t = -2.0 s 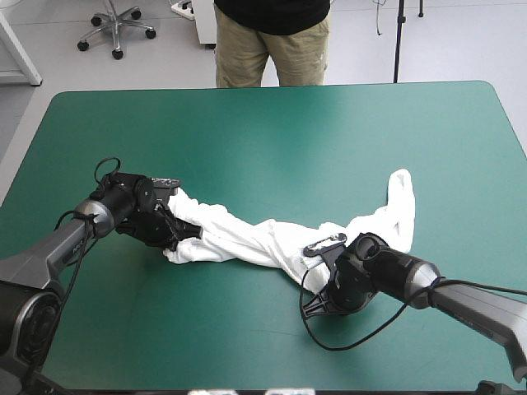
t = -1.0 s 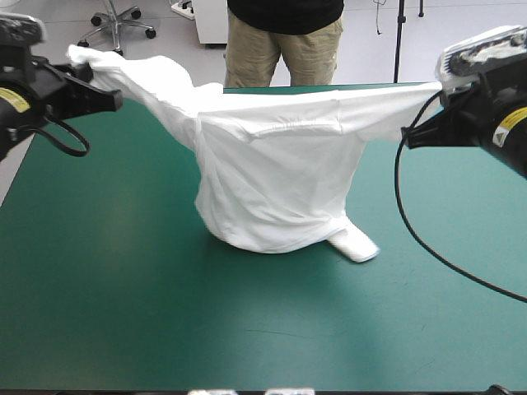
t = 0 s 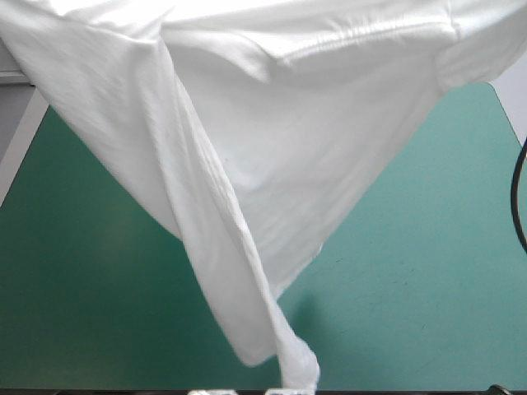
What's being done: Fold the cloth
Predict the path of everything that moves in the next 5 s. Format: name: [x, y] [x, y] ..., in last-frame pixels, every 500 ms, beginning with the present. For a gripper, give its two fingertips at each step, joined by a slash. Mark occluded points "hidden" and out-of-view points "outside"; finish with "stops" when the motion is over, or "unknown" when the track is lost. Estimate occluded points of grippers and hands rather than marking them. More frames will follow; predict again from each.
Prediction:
white T-shirt: [251, 115] [287, 211] [297, 232] [296, 236] [296, 240] stops
left gripper: outside [142, 107]/[139, 113] [166, 122]/[164, 127] [167, 134]/[164, 144] [137, 128]/[131, 151] [140, 164]/[127, 193] [196, 226]/[178, 254] [233, 268]/[214, 295] [245, 300]/[225, 326] [251, 322]/[235, 342] [248, 328]/[240, 336]
right gripper: outside [435, 92]/[436, 98] [402, 112]/[403, 116] [401, 120]/[402, 130] [417, 119]/[417, 143] [435, 145]/[434, 177] [446, 166]/[446, 200] [450, 168]/[449, 202] [452, 168]/[451, 202] [443, 187]/[444, 221] [420, 232]/[424, 265]

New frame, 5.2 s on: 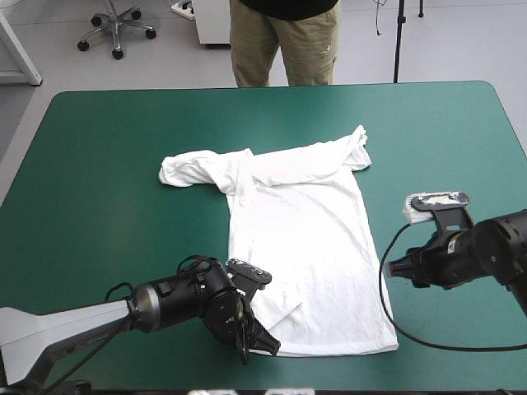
white T-shirt: [296, 241] [296, 241] [296, 241] [296, 240] [276, 192] [256, 143] [242, 121] [250, 178] [257, 232] [257, 238] [257, 239]
left gripper: [246, 330]/[243, 334] [246, 330]/[243, 334] [246, 330]/[243, 334] [246, 330]/[243, 334] outside outside outside outside [201, 125]/[200, 129] [209, 140]/[205, 152] [201, 139]/[191, 165]
right gripper: [410, 251]/[416, 284] [400, 277]/[404, 301] [389, 303]/[392, 318] [379, 328]/[380, 335] outside outside outside outside [344, 126]/[345, 130] [340, 134]/[341, 146] [343, 118]/[345, 143]

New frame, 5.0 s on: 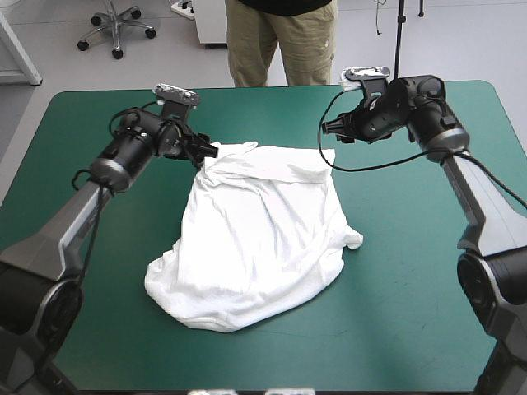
white T-shirt: [257, 239] [257, 239] [257, 239] [257, 239] [257, 238] [258, 238] [257, 237] [257, 233] [262, 201] [272, 141] [266, 103]
left gripper: [207, 137]/[198, 163] [154, 161]/[144, 190] [151, 225]/[143, 254] [164, 262]/[157, 288] [166, 269]/[162, 282] [168, 274]/[166, 278] [168, 274]/[166, 278] [168, 273]/[166, 277] [174, 206]/[173, 211] [152, 102]/[149, 107] [74, 11]/[70, 17]
right gripper: [341, 116]/[343, 141] [359, 133]/[364, 162] [361, 151]/[367, 179] [358, 157]/[365, 185] [347, 182]/[356, 209] [334, 210]/[342, 236] [312, 245]/[316, 271] [319, 256]/[320, 264] [341, 211]/[342, 216] [380, 100]/[381, 106] [452, 12]/[454, 18]

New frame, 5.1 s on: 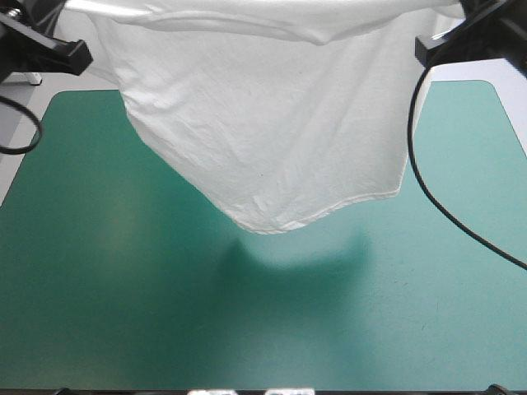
white T-shirt: [265, 99] [281, 147] [297, 195] [307, 223] stops
left gripper: [63, 0]/[60, 7] [115, 36]/[112, 41] [166, 72]/[164, 76] [203, 97]/[201, 102] [216, 107]/[214, 111] [195, 120]/[190, 138] [182, 145]/[173, 175] [209, 225]/[198, 256] [234, 280]/[223, 310] [238, 293]/[227, 316] [236, 303]/[230, 313]
right gripper: [461, 2]/[464, 8] [430, 46]/[432, 52] [398, 90]/[400, 95] [376, 117]/[376, 122] [367, 115]/[368, 119] [389, 122]/[391, 140] [411, 136]/[414, 166] [429, 165]/[432, 199] [432, 167]/[434, 201] [433, 167]/[436, 201] [431, 179]/[434, 212]

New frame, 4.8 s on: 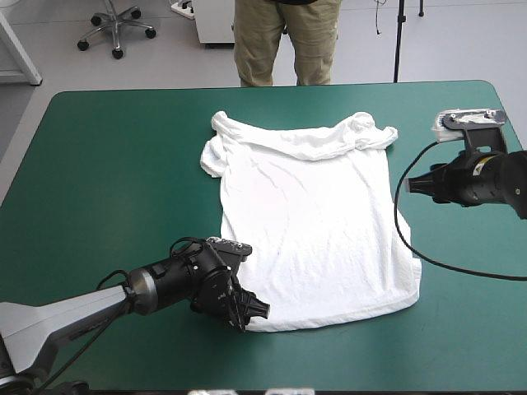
white T-shirt: [310, 221] [310, 221] [310, 221] [310, 221] [310, 219] [305, 185] [295, 134] [287, 107] [281, 110] [274, 62] [273, 53]
left gripper: [238, 301]/[230, 315] [234, 305]/[231, 310] [234, 305]/[231, 309] [234, 305]/[231, 309] [233, 292]/[231, 296] [197, 204]/[194, 209] [140, 73]/[137, 78] [109, 0]/[105, 5] outside outside outside
right gripper: [433, 167]/[436, 201] [427, 198]/[432, 230] [411, 230]/[413, 257] [404, 245]/[407, 271] [406, 249]/[407, 259] [423, 179]/[424, 184] [449, 66]/[451, 73] [464, 4]/[466, 11] outside outside outside

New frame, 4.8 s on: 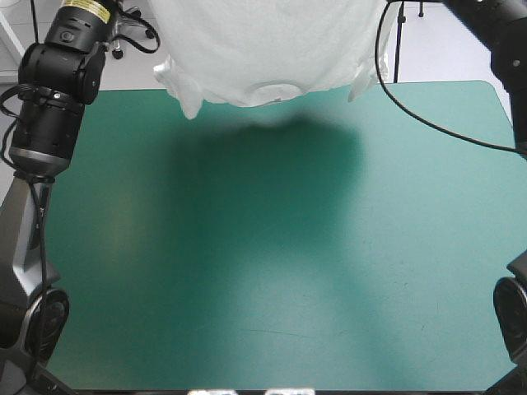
white T-shirt: [270, 25] [277, 86] [283, 147] [290, 208] [290, 227] [291, 242] stops
left gripper: outside outside outside [176, 286]/[174, 290] [164, 312]/[162, 318] [180, 306]/[170, 338] [186, 243]/[179, 274] [184, 198]/[178, 223] [197, 197]/[192, 222] [195, 206]/[193, 213] [194, 207]/[193, 211]
right gripper: outside outside outside [396, 265]/[398, 270] [401, 293]/[403, 300] [392, 286]/[400, 317] [402, 226]/[408, 259] [403, 214]/[410, 248] [400, 210]/[406, 243] [396, 202]/[401, 234] [381, 167]/[384, 192]

